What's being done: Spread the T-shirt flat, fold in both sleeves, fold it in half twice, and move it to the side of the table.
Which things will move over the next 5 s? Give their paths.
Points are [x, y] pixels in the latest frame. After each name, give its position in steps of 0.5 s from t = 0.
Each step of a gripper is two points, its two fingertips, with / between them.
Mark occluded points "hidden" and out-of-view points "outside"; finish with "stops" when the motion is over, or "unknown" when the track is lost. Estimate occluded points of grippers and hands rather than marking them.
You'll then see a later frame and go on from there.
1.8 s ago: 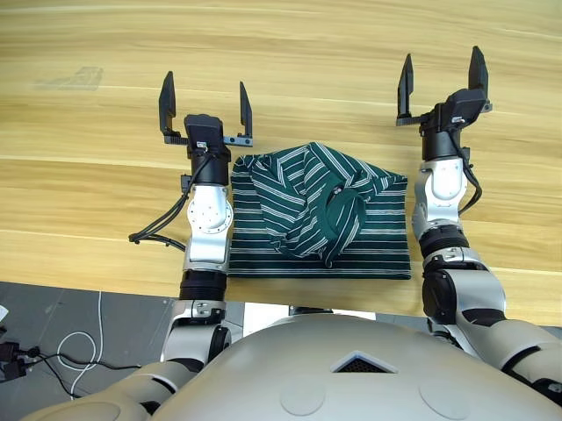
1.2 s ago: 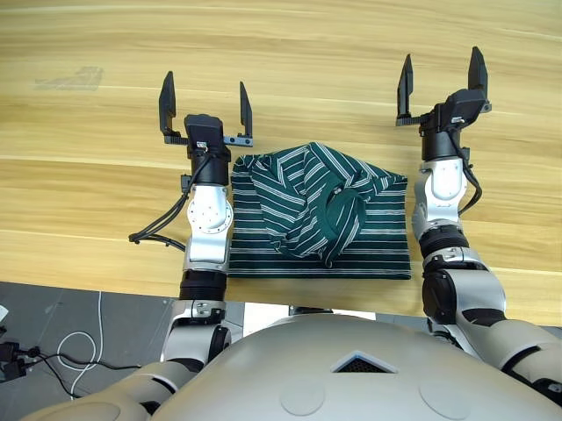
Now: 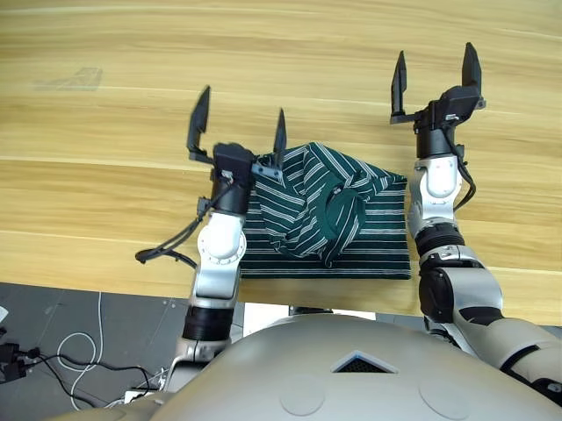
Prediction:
left gripper: [209, 85]/[282, 108] [270, 156]/[320, 191] [304, 198]/[340, 239] [296, 198]/[333, 234] [302, 203]/[326, 226] [309, 209]/[320, 219] [303, 198]/[308, 201] [283, 167]/[289, 170] [281, 160]/[287, 163] [279, 153]/[285, 156] [278, 156]/[284, 159]
right gripper: [402, 50]/[469, 42] [398, 48]/[465, 40] [396, 46]/[463, 38] [397, 44]/[465, 36] [396, 44]/[464, 36] [395, 45]/[463, 36] [385, 81]/[449, 62] [362, 161]/[415, 120] [346, 194]/[388, 161] [329, 226]/[361, 202] [332, 221]/[348, 210]

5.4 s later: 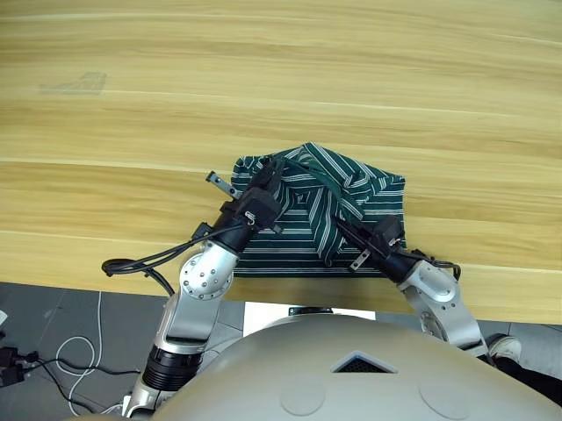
green striped T-shirt: [319, 215] [324, 143] [335, 61] [336, 38] [320, 106] [311, 154] [311, 156] [311, 156] [318, 163] [328, 182] [329, 180]
left gripper: [277, 158]/[283, 160] [271, 30]/[276, 34] outside outside [276, 169]/[277, 173] [279, 214]/[279, 234] [279, 163]/[279, 222] [224, 88]/[254, 127] [248, 149]/[267, 181] [268, 172]/[282, 203] [236, 143]/[255, 175]
right gripper: [334, 218]/[338, 216] [419, 54]/[429, 42] outside outside [373, 129]/[374, 121] [354, 225]/[355, 207] [369, 256]/[372, 208] [404, 200]/[418, 147] [419, 206]/[425, 152] [415, 247]/[407, 195] [433, 233]/[436, 180]

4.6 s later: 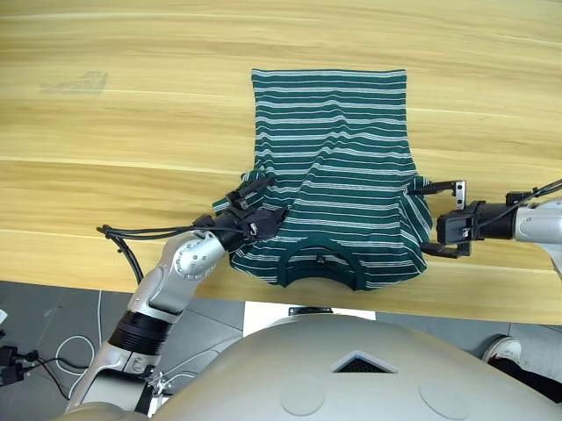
left gripper: [275, 178]/[288, 209] [227, 134]/[247, 167] [171, 96]/[214, 132] [203, 214]/[206, 218] [207, 211]/[210, 215] [212, 208]/[215, 211] [221, 205]/[225, 207] [238, 206]/[242, 207] [262, 211]/[266, 212] [281, 214]/[285, 216] [260, 183]/[279, 194]
right gripper: [415, 246]/[407, 193] [437, 230]/[443, 177] [463, 184]/[487, 118] [530, 0]/[560, 0] [530, 0]/[560, 0] [527, 1]/[560, 1] [515, 7]/[560, 4] [502, 18]/[560, 13] [491, 31]/[560, 23] [485, 39]/[560, 29] [474, 83]/[540, 68]

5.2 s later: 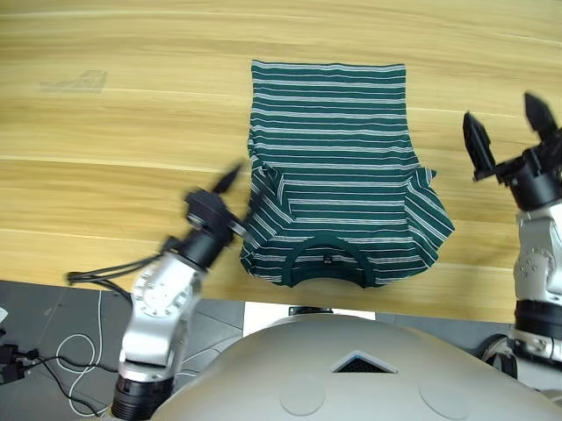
left gripper: [242, 162]/[270, 179] [74, 144]/[106, 142] [84, 161]/[115, 158] [100, 165]/[130, 162] [111, 165]/[140, 163] [122, 167]/[152, 165] [131, 166]/[160, 165] [136, 166]/[165, 165] [142, 168]/[170, 168] [146, 168]/[174, 168] [147, 168]/[175, 168]
right gripper: [467, 111]/[526, 92] [441, 221]/[441, 215] [423, 230]/[423, 226] [425, 216]/[427, 212] [440, 204]/[443, 199] [429, 221]/[430, 216] [419, 225]/[421, 220] [438, 213]/[441, 209] [453, 204]/[456, 200] [454, 197]/[457, 193] [440, 184]/[444, 181]

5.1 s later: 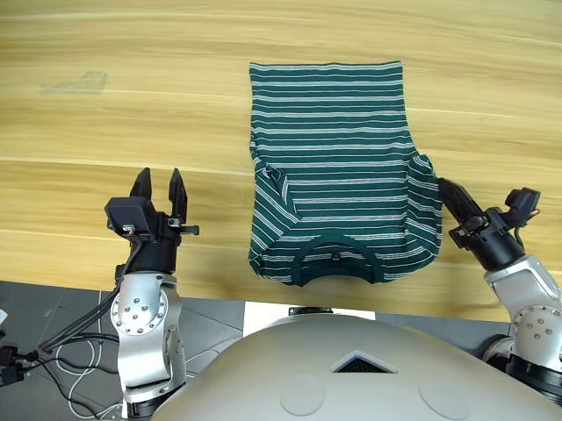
green striped T-shirt: [336, 175] [334, 175] [333, 175] [333, 175] [333, 175] [333, 175] [333, 175] [326, 176] [313, 181] [304, 177] [299, 166]
left gripper: [148, 168]/[176, 168] [158, 169]/[185, 171] [155, 161]/[183, 167] [151, 152]/[181, 162] [213, 182]/[217, 199] [240, 239]/[235, 253] [263, 243]/[260, 252] [254, 249]/[252, 253] [227, 250]/[226, 254] [214, 220]/[214, 224] [216, 171]/[216, 175]
right gripper: [437, 182]/[441, 178] [396, 202]/[399, 198] [390, 200]/[398, 189] [385, 198]/[398, 180] [459, 134]/[486, 100] [438, 247]/[435, 227] [420, 246]/[417, 235] [412, 240]/[411, 236] [409, 237]/[409, 233] [398, 206]/[398, 201] [383, 154]/[383, 149]

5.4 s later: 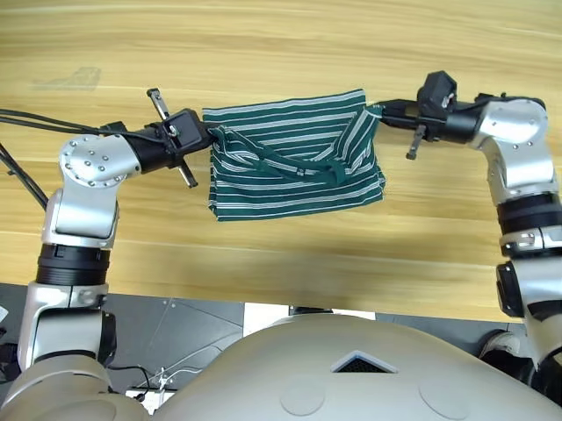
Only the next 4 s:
green striped T-shirt: [295, 157] [288, 149] [280, 140] [280, 140] [281, 140] [301, 139] [326, 153] [322, 171] [322, 168]
left gripper: [217, 132]/[218, 136] [201, 108]/[215, 122] [185, 84]/[212, 109] [65, 68]/[139, 69] [38, 6]/[127, 16] [101, 2]/[195, 37] [140, 4]/[228, 47] [163, 2]/[249, 48] [161, 7]/[246, 54]
right gripper: [371, 112]/[371, 107] [367, 93]/[381, 77] [363, 74]/[390, 47] [370, 98]/[411, 65] [324, 94]/[349, 32] [356, 125]/[371, 72] [368, 192]/[384, 185] [327, 224]/[340, 259] [308, 153]/[310, 125]

